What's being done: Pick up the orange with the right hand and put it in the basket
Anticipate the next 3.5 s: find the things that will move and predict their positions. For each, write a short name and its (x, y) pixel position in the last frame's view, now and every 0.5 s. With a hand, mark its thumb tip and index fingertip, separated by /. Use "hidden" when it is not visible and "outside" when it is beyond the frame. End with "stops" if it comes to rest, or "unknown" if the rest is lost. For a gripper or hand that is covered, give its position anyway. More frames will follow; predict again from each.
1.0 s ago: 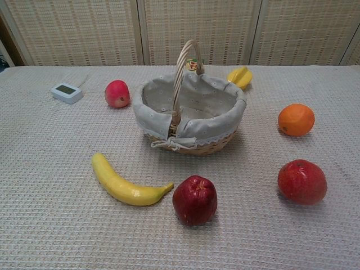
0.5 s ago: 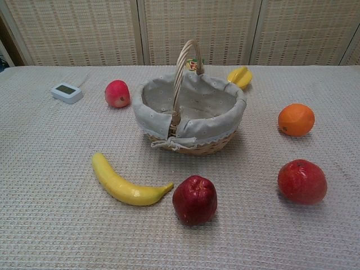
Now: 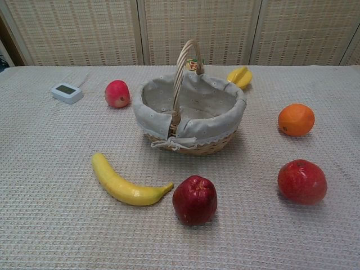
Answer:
orange: (296, 120) (296, 120) (296, 120) (289, 117) (269, 81) (223, 78) (223, 88) (196, 115)
robot hand: outside (295, 132)/(290, 89) (291, 137)/(286, 95) (272, 128)/(273, 91) (251, 91)/(251, 59) (204, 91)/(204, 61) (214, 96)/(209, 51) (217, 92)/(215, 33)

